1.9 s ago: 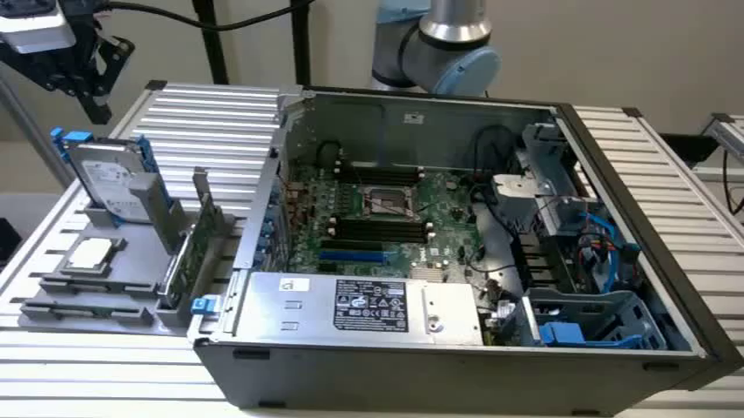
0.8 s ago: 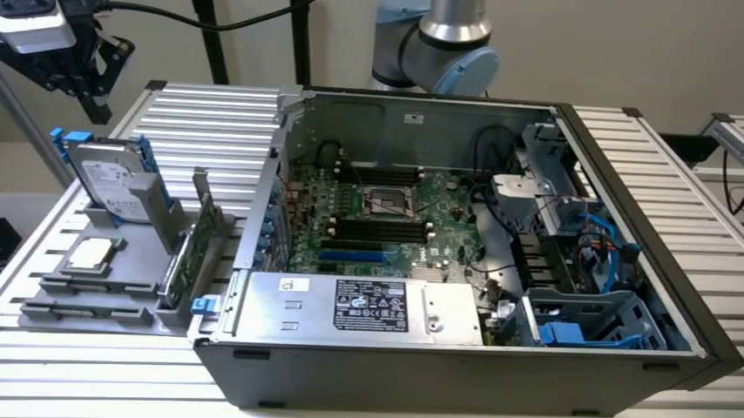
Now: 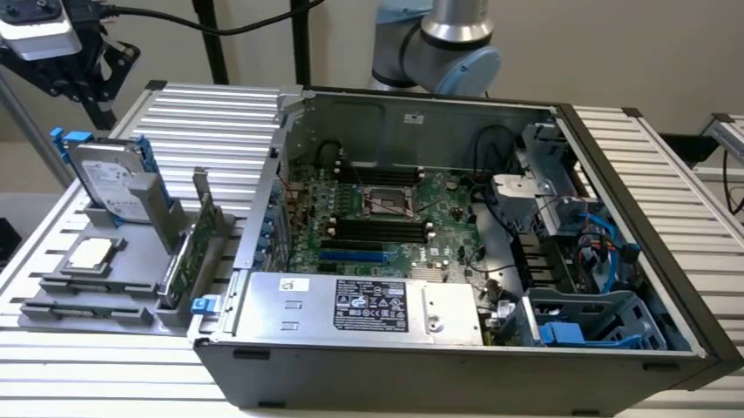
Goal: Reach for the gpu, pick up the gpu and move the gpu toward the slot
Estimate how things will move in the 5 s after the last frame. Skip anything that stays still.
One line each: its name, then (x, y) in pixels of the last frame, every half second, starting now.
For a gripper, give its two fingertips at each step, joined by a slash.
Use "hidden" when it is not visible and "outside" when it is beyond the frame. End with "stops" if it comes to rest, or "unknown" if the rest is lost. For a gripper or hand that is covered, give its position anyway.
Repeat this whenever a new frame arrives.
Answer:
black two-finger gripper: (102, 129)/(112, 125) (111, 138)/(120, 135) (119, 147)/(129, 144) (128, 157)/(137, 153) (136, 168)/(145, 165) (144, 178)/(154, 175) (154, 185)/(163, 182) (156, 188)/(165, 184) (156, 188)/(165, 185) (154, 188)/(167, 185) (150, 188)/(170, 185)

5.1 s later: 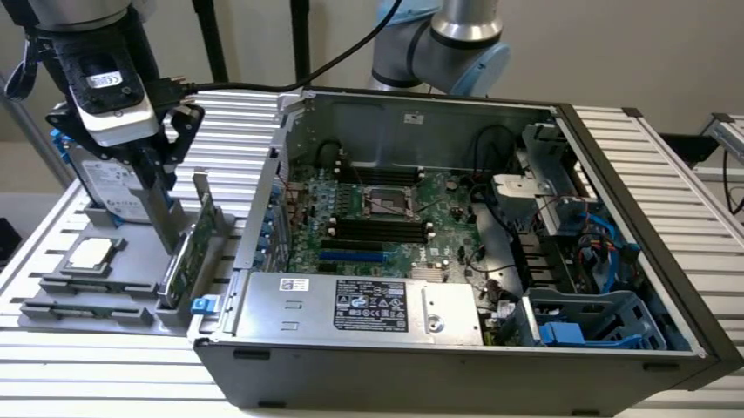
black two-finger gripper: (149, 188)/(171, 185) (148, 190)/(174, 188) (146, 192)/(177, 190) (146, 195)/(180, 194) (149, 202)/(182, 201) (153, 209)/(185, 208) (155, 216)/(187, 215) (159, 224)/(191, 222) (163, 230)/(195, 229) (167, 236)/(198, 235) (170, 241)/(201, 240)

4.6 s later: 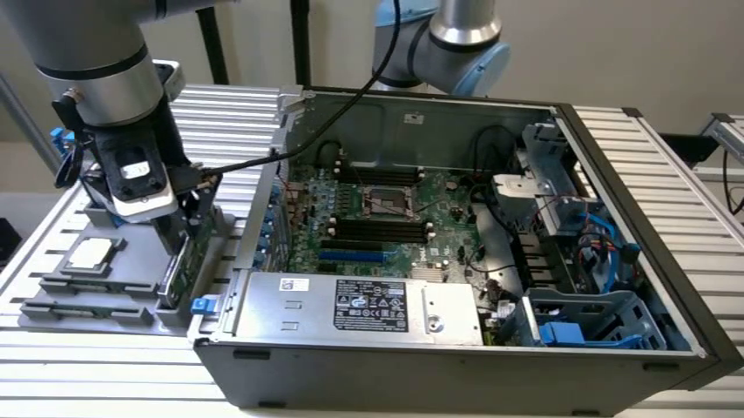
black two-finger gripper: (167, 237)/(199, 236) (170, 242)/(201, 241) (173, 247)/(203, 245) (174, 250)/(204, 248) stops

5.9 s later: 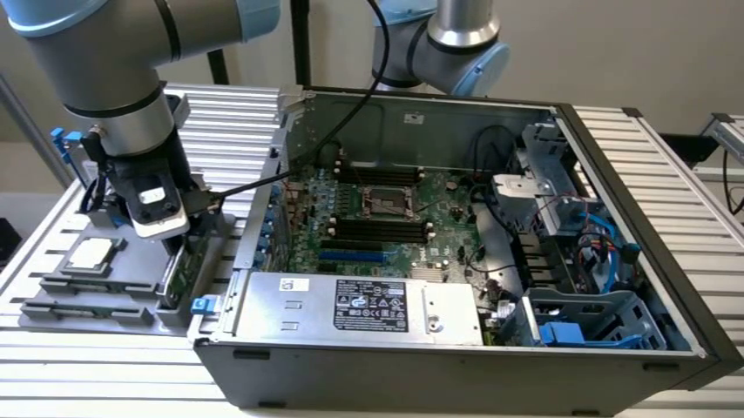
green graphics card: (191, 251) (191, 251) (190, 250) (185, 243) (180, 237) (174, 227) (169, 217) (175, 204) (181, 192) (188, 179) (194, 166)
black two-finger gripper: (176, 253)/(196, 252) (176, 253)/(196, 252) (175, 251)/(196, 250) (170, 243)/(191, 242) (165, 234)/(187, 233) (159, 222)/(181, 221) (152, 210)/(176, 209) (159, 193)/(182, 192) (166, 177)/(189, 176) (173, 160)/(196, 159) (180, 143)/(203, 143)

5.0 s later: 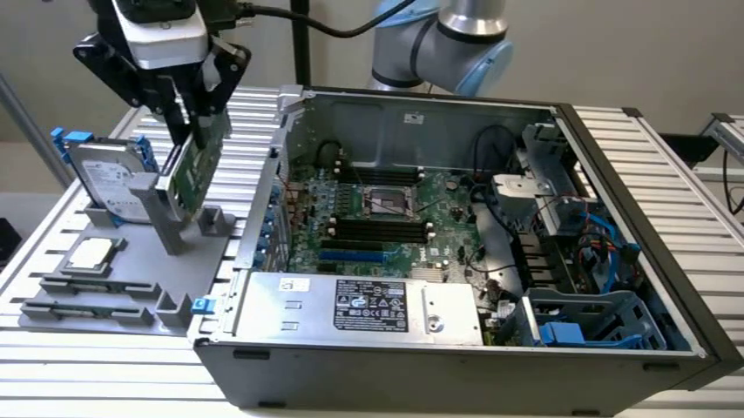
green graphics card: (194, 166) (213, 156) (235, 153) (258, 153) (280, 154) (304, 155) (329, 156) (353, 158) (377, 160) (396, 160) (410, 160)
black two-finger gripper: (180, 143)/(203, 143) (200, 131)/(223, 132) (224, 127)/(247, 129) (249, 128)/(272, 130) (273, 128)/(296, 130) (298, 130)/(320, 132) (322, 133)/(344, 135) (346, 137)/(367, 139) (369, 140)/(391, 142) (387, 140)/(409, 143) (401, 140)/(422, 143)

